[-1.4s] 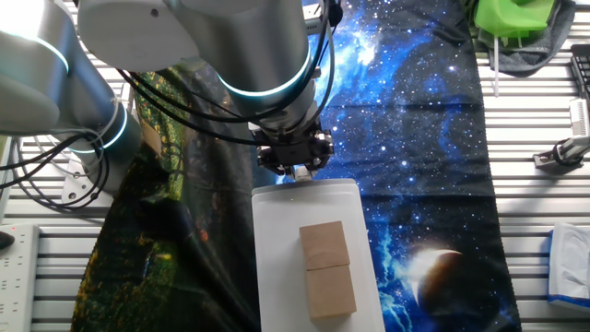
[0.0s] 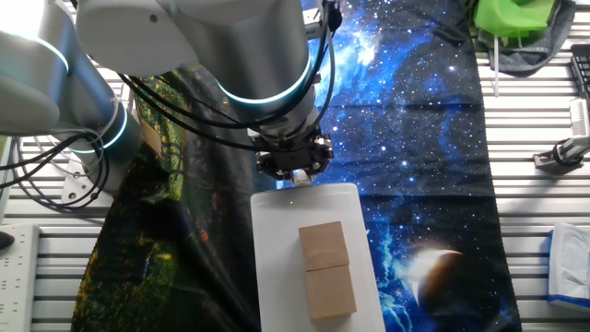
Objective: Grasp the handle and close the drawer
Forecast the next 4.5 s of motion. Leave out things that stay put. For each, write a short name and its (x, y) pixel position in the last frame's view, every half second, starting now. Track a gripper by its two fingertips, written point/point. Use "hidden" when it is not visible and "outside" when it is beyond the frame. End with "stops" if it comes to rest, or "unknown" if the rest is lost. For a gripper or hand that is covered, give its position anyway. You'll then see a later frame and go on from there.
gripper: (295, 179)/(309, 176) (296, 180)/(309, 177) (295, 180)/(309, 177) (296, 180)/(309, 176) (291, 181)/(318, 175) (288, 178)/(320, 172) (290, 172)/(323, 166) (294, 168)/(321, 166) (307, 158)/(311, 157) (310, 158)/(310, 158)

